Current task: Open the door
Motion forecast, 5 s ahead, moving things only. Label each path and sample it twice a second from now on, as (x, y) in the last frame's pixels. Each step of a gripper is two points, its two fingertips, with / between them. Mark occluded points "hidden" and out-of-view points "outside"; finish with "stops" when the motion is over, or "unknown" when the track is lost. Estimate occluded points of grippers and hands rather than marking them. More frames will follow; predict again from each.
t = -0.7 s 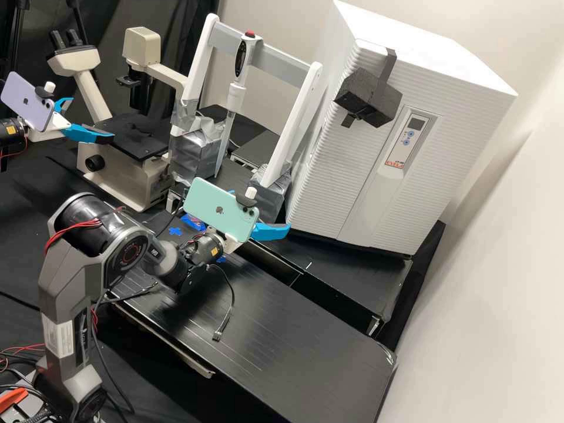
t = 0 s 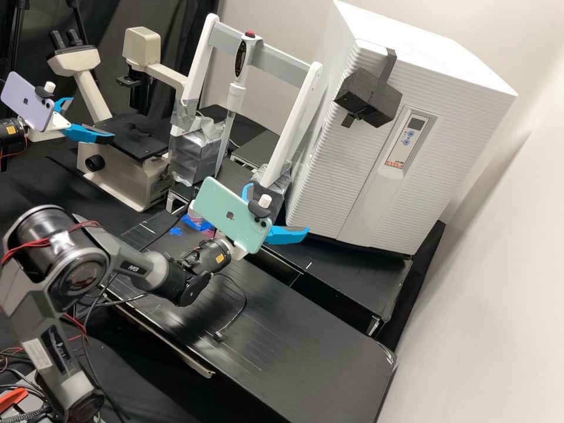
white incubator door: (390, 153) (390, 153) (390, 153) (390, 153) (390, 153) (390, 153) (390, 153) (390, 153) (392, 155) (399, 163) (408, 172)
right gripper: (308, 229)/(264, 184) (341, 198)/(293, 159) (363, 180)/(312, 144) (366, 180)/(317, 144) (364, 174)/(319, 144) (358, 166)/(323, 146) (350, 158)/(328, 148) (347, 154)/(329, 148) (347, 157)/(328, 150) (353, 172)/(334, 161) (362, 200)/(341, 180)

